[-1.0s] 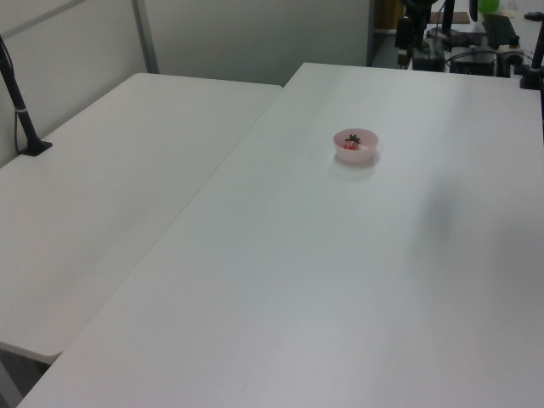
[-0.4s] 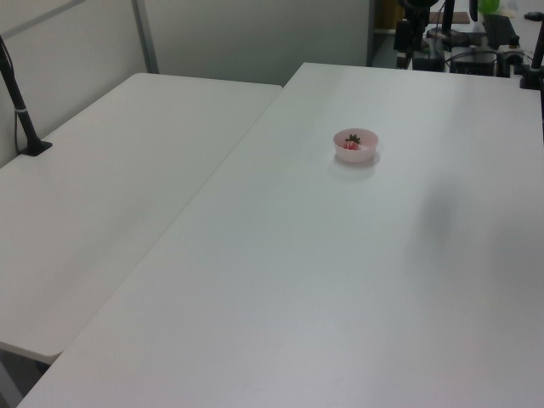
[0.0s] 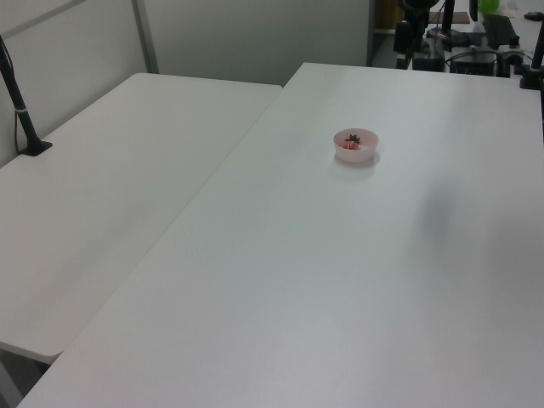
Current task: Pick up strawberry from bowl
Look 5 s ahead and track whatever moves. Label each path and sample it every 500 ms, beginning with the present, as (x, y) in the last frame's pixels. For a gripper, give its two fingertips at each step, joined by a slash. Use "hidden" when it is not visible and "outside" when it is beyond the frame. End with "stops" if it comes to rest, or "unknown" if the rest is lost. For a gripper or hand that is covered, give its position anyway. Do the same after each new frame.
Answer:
red strawberry: (352, 144) (352, 144) (352, 144) (352, 144) (352, 144) (352, 144) (352, 144) (354, 144) (354, 143) (357, 143) (361, 123)
gripper: (415, 53)/(403, 69) (405, 71)/(390, 86) (400, 82)/(377, 92) (390, 108)/(359, 111) (378, 128)/(352, 129) (372, 138)/(350, 140) (372, 142)/(350, 143) (368, 142)/(353, 144) (366, 147)/(346, 149) (364, 150)/(350, 152) (360, 136)/(346, 137)

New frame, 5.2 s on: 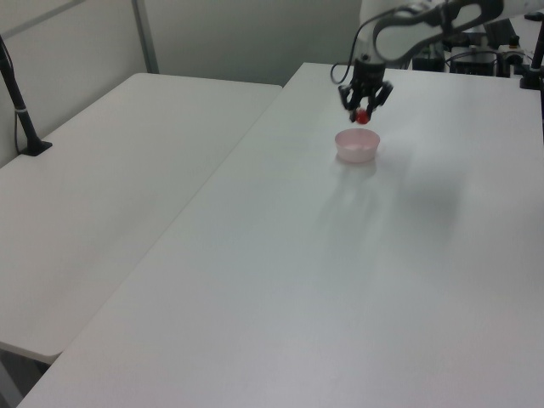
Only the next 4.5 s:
red strawberry: (362, 116) (401, 90) (403, 99) (393, 114) stops
gripper: (366, 122)/(352, 123) (409, 89)/(400, 95) (405, 99)/(400, 106) (396, 115)/(391, 123) (395, 103)/(384, 119) (401, 66)/(385, 81) (416, 46)/(394, 58) (415, 51)/(396, 63) stops

